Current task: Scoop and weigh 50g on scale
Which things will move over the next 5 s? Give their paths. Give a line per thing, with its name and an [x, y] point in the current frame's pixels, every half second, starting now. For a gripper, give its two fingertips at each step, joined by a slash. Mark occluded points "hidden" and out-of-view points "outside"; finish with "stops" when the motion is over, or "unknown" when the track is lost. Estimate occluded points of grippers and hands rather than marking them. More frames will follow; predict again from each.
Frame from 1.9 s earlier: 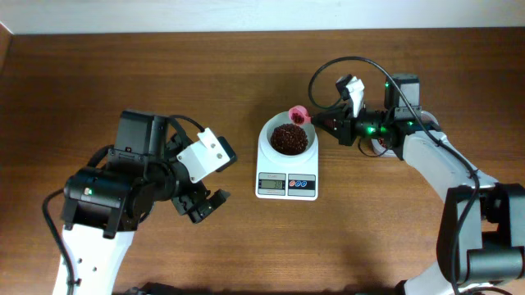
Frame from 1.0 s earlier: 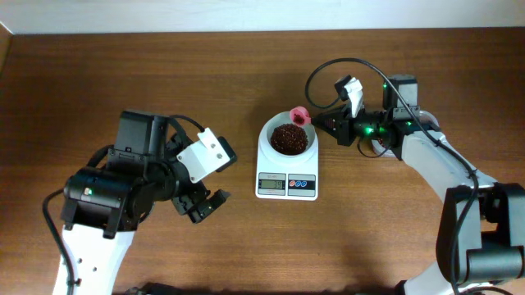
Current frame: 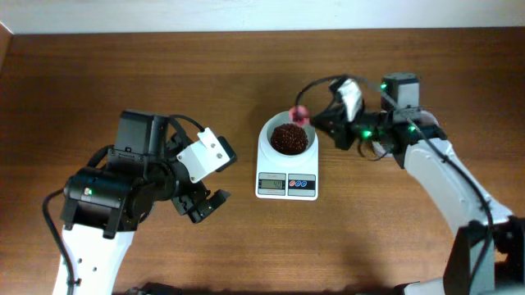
pink measuring scoop: [316, 121] [320, 110] [407, 125] hidden [413, 132] [417, 133] [398, 129] [342, 123] [315, 124] stops
robot's right gripper: [312, 120]/[312, 120] [313, 113]/[313, 112] [422, 117]/[422, 117] [424, 130]/[425, 130] [401, 127]/[401, 127] [411, 132]/[411, 132] [410, 129]/[410, 129] [322, 123]/[322, 123] [313, 121]/[314, 121] stops

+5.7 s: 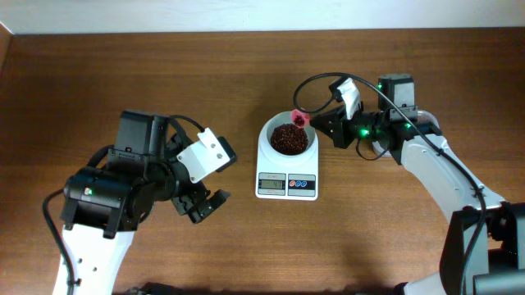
pink measuring scoop: [316, 124] [314, 125] [315, 125] [314, 127] [313, 128] hidden hidden hidden [412, 134] [401, 127] [324, 125]
robot's right gripper: [312, 121]/[312, 120] [311, 123]/[311, 122] [312, 123]/[312, 123] [308, 125]/[308, 125] [308, 125]/[308, 125] [300, 121]/[301, 121] [378, 101]/[378, 101] [389, 136]/[389, 136] [404, 133]/[404, 133] [400, 123]/[400, 123] [321, 122]/[321, 122]

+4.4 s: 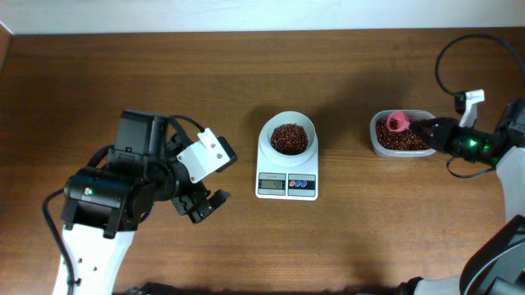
pink measuring scoop: [417, 127] [339, 125] [323, 118] [322, 118] [320, 119] [320, 120] [379, 125] [419, 130] [431, 148] [438, 177] [427, 207]
robot's right gripper: [412, 125]/[412, 125] [327, 121]/[327, 121] [320, 117]/[321, 117] [317, 116]/[317, 116] [315, 117]/[315, 117] [314, 118]/[314, 118] [377, 119]/[378, 119] [419, 130]/[420, 130] [422, 125]/[422, 125] [434, 174]/[435, 174] [420, 200]/[420, 201]

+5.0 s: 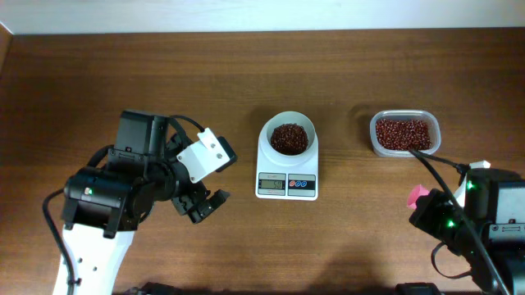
pink measuring scoop: [427, 207] [422, 226] [421, 233] [421, 238] [421, 244] [420, 251] [417, 256] [401, 248] [386, 240] [373, 234] [373, 234]
robot's right gripper: [420, 200]/[420, 201] [414, 223]/[415, 224] [425, 236]/[425, 236] [419, 238]/[420, 238] [417, 238]/[417, 238] [418, 246]/[418, 246] [414, 252]/[414, 252] [388, 215]/[389, 217] [389, 212]/[393, 219] [374, 214]/[391, 244] [373, 214]/[391, 243]

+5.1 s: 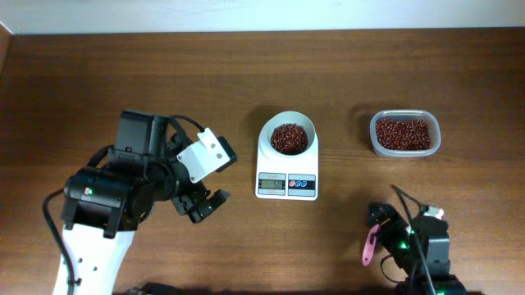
robot's right gripper: [370, 205]/[392, 230] [354, 197]/[383, 203] [356, 192]/[388, 195] [367, 192]/[401, 199] [383, 195]/[419, 206] [385, 198]/[422, 209] [383, 206]/[419, 218] [383, 206]/[419, 219] [381, 207]/[417, 219] [389, 181]/[426, 191] [394, 172]/[432, 181]

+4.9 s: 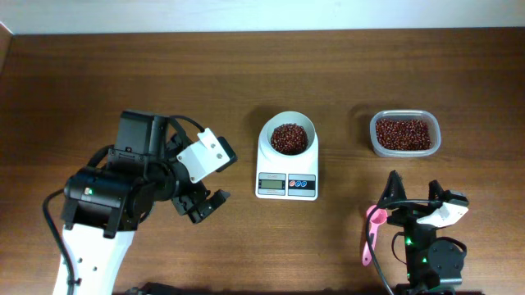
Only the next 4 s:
robot's left gripper: [202, 154]/[228, 195] [202, 154]/[228, 195] [202, 154]/[228, 195] [202, 154]/[228, 195] [202, 154]/[228, 195] [202, 154]/[228, 195] [202, 154]/[228, 195] [194, 167]/[224, 209] [171, 170]/[214, 190]

